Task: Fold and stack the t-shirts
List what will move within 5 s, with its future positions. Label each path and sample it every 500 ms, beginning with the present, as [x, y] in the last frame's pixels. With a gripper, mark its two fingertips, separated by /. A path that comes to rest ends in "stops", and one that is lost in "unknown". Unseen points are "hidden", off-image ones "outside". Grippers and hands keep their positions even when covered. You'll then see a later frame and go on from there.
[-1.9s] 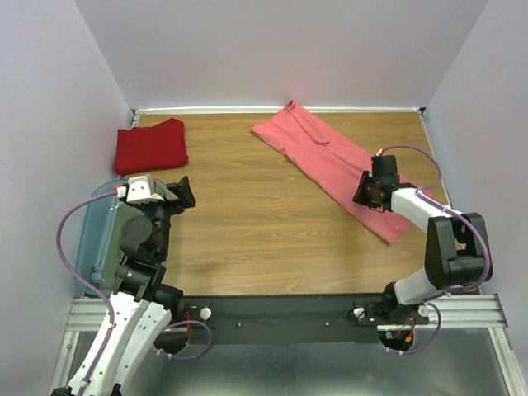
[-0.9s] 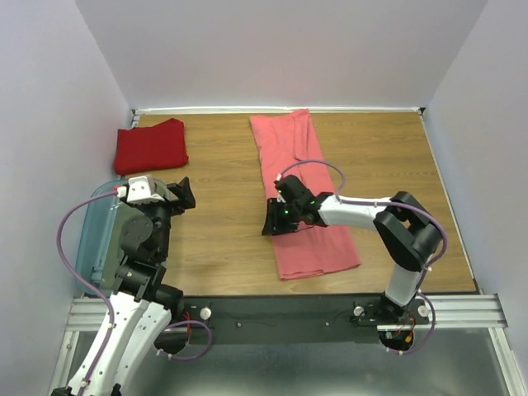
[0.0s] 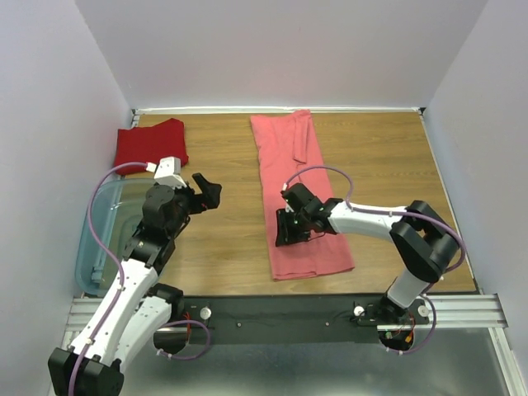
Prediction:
pink t-shirt: [299, 198] [291, 195] [285, 194] [285, 194] [285, 194] [285, 194] [285, 194] [285, 194] [285, 196] [284, 205] [279, 203]
robot's left gripper: [196, 189]/[220, 185] [205, 202]/[227, 199] [229, 234]/[252, 234] [237, 254]/[259, 254] [236, 257]/[258, 257] [236, 259]/[256, 259] [239, 262]/[254, 262] [237, 268]/[248, 268] [242, 267]/[247, 267] [252, 286]/[252, 286] [254, 262]/[254, 262]
robot's right gripper: [276, 244]/[285, 243] [255, 239]/[265, 238] [316, 239]/[332, 241] [325, 267]/[337, 270] [321, 263]/[332, 266] [318, 269]/[326, 271] [322, 271]/[322, 271] [322, 271]/[322, 271] [321, 271]/[321, 271] [320, 276]/[320, 276] [319, 247]/[319, 247]

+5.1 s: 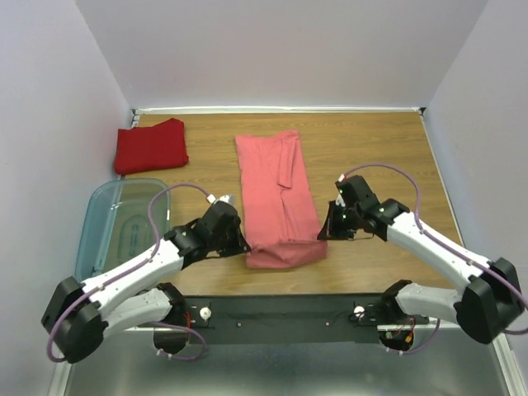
pink t-shirt: [278, 200] [277, 191] [276, 186] [276, 186] [277, 187] [276, 189] stops
robot's left gripper: [250, 249]/[250, 249] [243, 212]/[243, 212] [243, 194]/[243, 194] [238, 192]/[255, 190] [267, 219]/[270, 219] [270, 223]/[273, 223] [256, 232]/[264, 232] [246, 235]/[249, 234] [235, 229]/[238, 228] [244, 198]/[247, 197] [233, 192]/[244, 187]
robot's right gripper: [320, 237]/[320, 237] [317, 202]/[317, 202] [314, 191]/[314, 191] [309, 186]/[317, 187] [283, 202]/[283, 202] [279, 193]/[280, 193] [290, 169]/[291, 169] [299, 238]/[300, 239] [305, 232]/[306, 233] [297, 195]/[298, 196] [305, 193]/[308, 196]

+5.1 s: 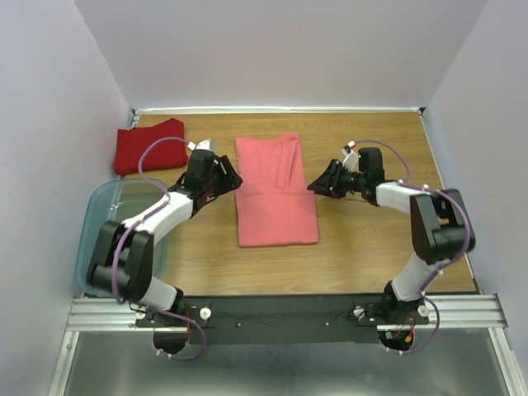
pink t-shirt: [275, 191] [275, 191] [275, 191] [275, 191] [275, 191] [275, 191] [275, 191] [280, 208] [289, 236] [290, 221] [290, 209]
robot's left gripper: [227, 185]/[242, 180] [228, 219]/[248, 216] [229, 227]/[250, 225] [230, 229]/[251, 227] [230, 236]/[251, 235] [234, 240]/[250, 239] [237, 244]/[249, 244] [248, 245]/[248, 245] [255, 292]/[255, 292] [253, 240]/[253, 240] [249, 210]/[249, 210]
robot's right gripper: [308, 188]/[314, 192] [313, 232]/[328, 233] [311, 242]/[324, 242] [311, 240]/[322, 240] [314, 239]/[314, 239] [313, 238]/[313, 238] [313, 238]/[313, 238] [314, 241]/[314, 241] [323, 294]/[323, 294] [330, 240]/[330, 240] [333, 219]/[333, 219]

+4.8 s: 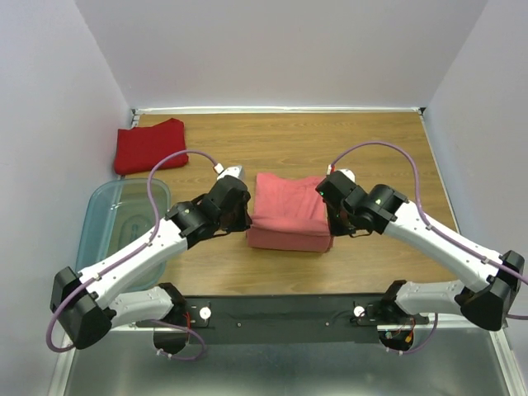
pink t-shirt: [291, 213] [289, 205] [288, 199] [288, 197] stops
robot's left gripper: [250, 221]/[250, 221] [250, 192]/[250, 192] [258, 175]/[258, 175] [241, 174]/[257, 173] [261, 173]/[264, 173] [267, 166]/[267, 166] [259, 165]/[266, 163] [266, 207]/[267, 207] [254, 210]/[257, 209] [197, 156]/[218, 151] [173, 177]/[197, 170]
robot's right gripper: [334, 229]/[334, 229] [331, 203]/[331, 203] [331, 196]/[331, 196] [328, 188]/[337, 190] [314, 187]/[317, 187] [314, 182]/[315, 184] [317, 167]/[319, 170] [301, 207]/[303, 210] [312, 210]/[314, 213] [278, 197]/[286, 196] [243, 217]/[255, 210]

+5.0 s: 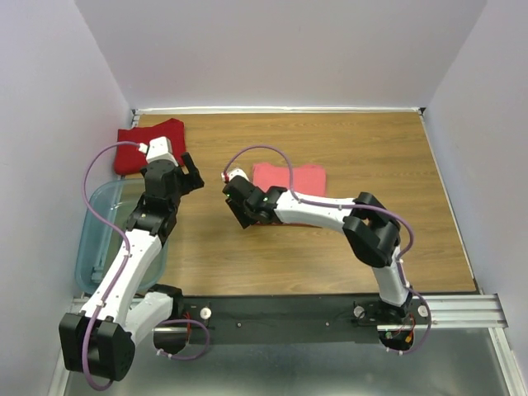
pink t-shirt: [288, 194] [288, 194] [286, 195] [284, 196] [284, 196] [284, 196] [252, 173] [212, 149] [180, 139] [164, 140] [159, 142]
robot's left gripper: [172, 176]/[196, 169] [174, 176]/[197, 169] [201, 191]/[221, 184] [230, 200]/[247, 190] [251, 205]/[267, 195] [258, 198]/[259, 198] [230, 167]/[230, 167] [188, 136]/[188, 136] [150, 118]/[150, 118] [140, 133]/[141, 133] [122, 131]/[135, 133]
robot's right gripper: [244, 218]/[255, 211] [255, 217]/[256, 217] [259, 213]/[259, 213] [258, 214]/[258, 214] [257, 212]/[257, 212] [257, 213]/[257, 213] [254, 226]/[273, 216] [277, 233]/[299, 223] [274, 242]/[296, 233] stops

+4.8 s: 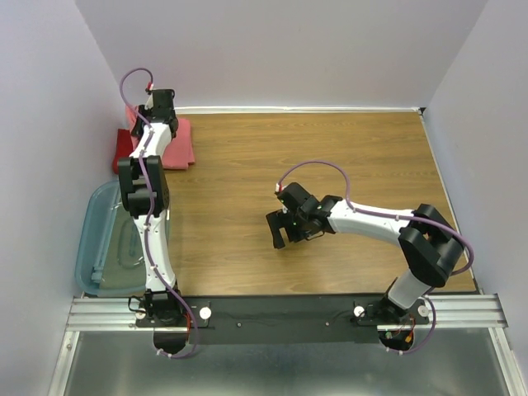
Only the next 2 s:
robot's left gripper: [131, 135]/[133, 135] [118, 126]/[135, 127] [132, 84]/[160, 77] [89, 163]/[124, 148] [99, 190]/[130, 174]
robot's right gripper: [275, 245]/[298, 236] [275, 240]/[298, 232] [324, 187]/[350, 191] [396, 162]/[427, 173] [414, 186]/[445, 199]

